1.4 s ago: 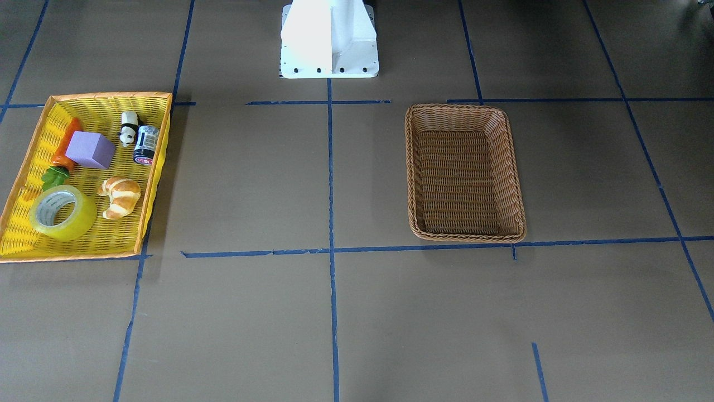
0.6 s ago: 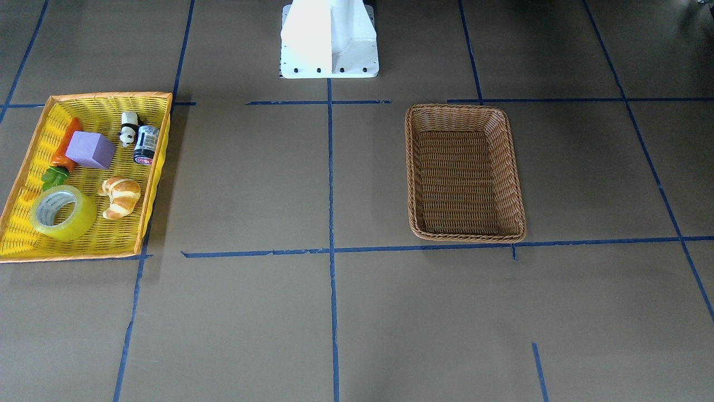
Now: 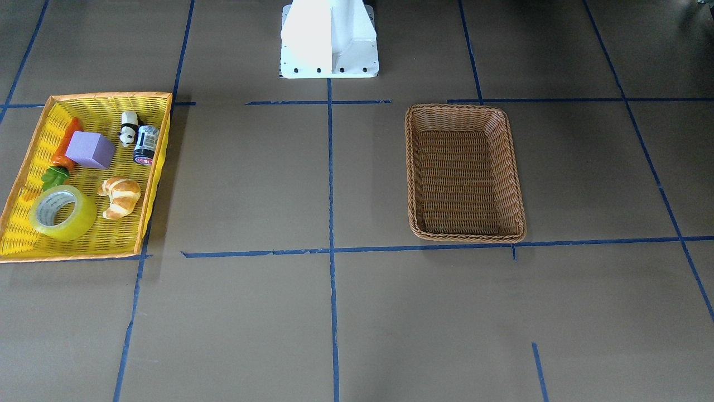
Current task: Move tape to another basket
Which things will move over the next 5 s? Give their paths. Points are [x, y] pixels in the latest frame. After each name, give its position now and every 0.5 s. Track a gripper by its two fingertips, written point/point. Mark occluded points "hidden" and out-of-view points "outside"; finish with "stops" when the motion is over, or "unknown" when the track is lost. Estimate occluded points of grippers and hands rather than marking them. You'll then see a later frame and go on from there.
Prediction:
yellow tape roll: [62, 213] [62, 213] [62, 213] [62, 213] [62, 213] [62, 213] [64, 213] [67, 212] [70, 211] [77, 208] [86, 201]
robot's right gripper: outside outside outside outside [34, 206]/outside [46, 210]/[2, 233] [57, 209]/[15, 231] [65, 210]/[28, 232] [55, 222]/[47, 227] [51, 222]/[43, 227] [62, 215]/[53, 219]

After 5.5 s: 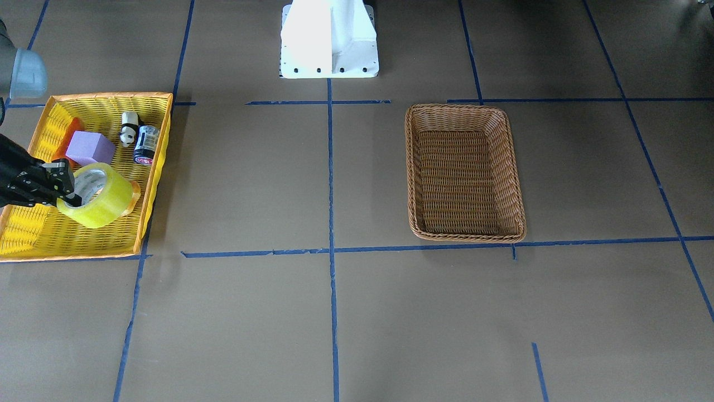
yellow tape roll: [96, 195] [157, 171] [218, 146] [278, 121] [302, 66] [307, 38] [308, 19] [308, 4] hidden hidden hidden
robot's left gripper: outside outside/[689, 148] [658, 169]/[619, 154] [562, 163]/[530, 145] [473, 127]/[449, 101] [411, 56]/[393, 15] outside outside outside outside outside
robot's right gripper: [98, 200]/[88, 203] [155, 184]/[146, 187] [226, 171]/[218, 173] [276, 130]/[269, 135] [300, 80]/[296, 88] [307, 61]/[304, 70] [311, 37]/[309, 46] [317, 9]/[316, 19] outside/[326, 3] outside outside

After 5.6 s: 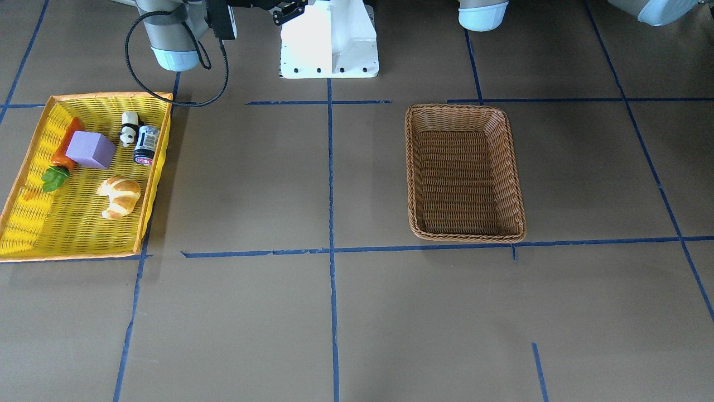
yellow tape roll: hidden hidden hidden hidden hidden hidden hidden hidden [450, 154] [469, 166] [462, 175]
robot's left gripper: outside outside outside outside outside outside [353, 57]/[351, 50] [382, 131]/[376, 127] [421, 163]/[414, 162] [444, 174]/[436, 174] [452, 176]/[433, 175]
robot's right gripper: outside outside outside/[332, 6] outside/[325, 14] outside/[317, 16] [301, 6]/[294, 52] [267, 90]/[240, 115] [228, 145]/[189, 156] [180, 167]/[134, 177] [152, 169]/[104, 182] [148, 168]/[100, 182]

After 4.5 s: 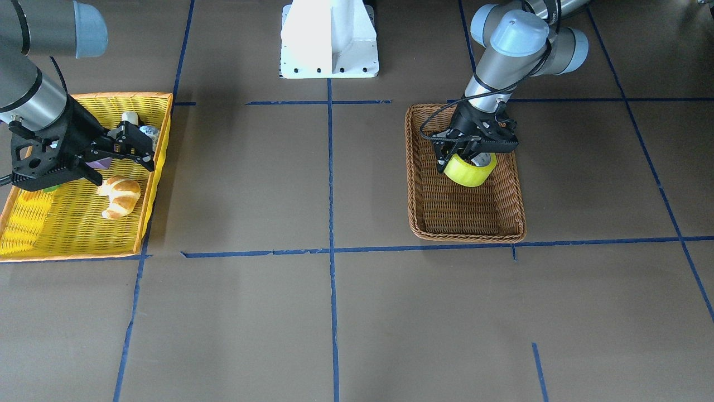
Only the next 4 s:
robot's left gripper: [444, 174]/[437, 174] [452, 176]/[433, 175] [479, 168]/[440, 162] [590, 178]/[546, 164] outside/[676, 160] outside outside outside outside
robot's right gripper: [152, 169]/[104, 182] [148, 168]/[100, 182] [130, 170]/[81, 184] [42, 172]/outside outside outside outside stops

